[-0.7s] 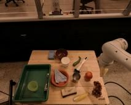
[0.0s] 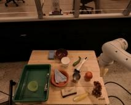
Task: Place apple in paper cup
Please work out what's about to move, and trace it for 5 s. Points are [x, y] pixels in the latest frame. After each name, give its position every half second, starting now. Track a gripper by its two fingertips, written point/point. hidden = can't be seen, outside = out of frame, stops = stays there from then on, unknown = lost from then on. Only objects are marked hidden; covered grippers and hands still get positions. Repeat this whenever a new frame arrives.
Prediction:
robot's right gripper: [102, 76]/[98, 61] [102, 76]/[98, 61] [101, 76]/[97, 62] [98, 78]/[94, 63] [96, 79]/[92, 64] [95, 79]/[90, 66] [94, 79]/[89, 66] [94, 79]/[88, 66] [94, 79]/[89, 67] [95, 79]/[90, 67] [96, 79]/[90, 67]

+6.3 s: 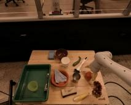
red apple: [89, 76] [88, 75] [89, 75] [88, 72] [87, 70] [86, 67] [86, 64] [83, 64] [81, 63] [79, 63] [77, 63]
robot's right gripper: [93, 80]/[86, 68] [90, 79]/[86, 72] [89, 76]/[88, 75] [89, 73]/[89, 72] [89, 69]/[89, 68] [88, 66]/[87, 65] [84, 64]/[84, 64] [82, 63]/[81, 62] [80, 61]/[80, 61] [78, 61]/[77, 60] [74, 61]/[73, 60]

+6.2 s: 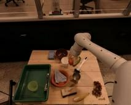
red apple: [72, 61] [70, 61] [69, 60] [69, 58] [67, 56] [66, 55] [65, 55] [64, 55] [64, 57] [64, 59] [64, 60]
robot's right gripper: [70, 61]/[70, 60] [69, 61]/[68, 60] [68, 60]/[68, 60] [68, 59]/[67, 58] [66, 56]/[66, 56] [64, 55]/[64, 55] [63, 55]/[62, 54] [66, 57]/[59, 52] [68, 58]/[57, 51] [69, 58]/[58, 50] [69, 57]/[58, 50]

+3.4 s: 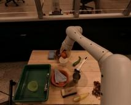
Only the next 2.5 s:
red apple: [64, 55] [64, 57] [64, 59] [64, 60] stops
robot's right gripper: [65, 57]/[59, 53] [68, 58]/[57, 51] [69, 58]/[58, 50] [69, 57]/[58, 50] [69, 57]/[58, 50] [69, 56]/[58, 49]

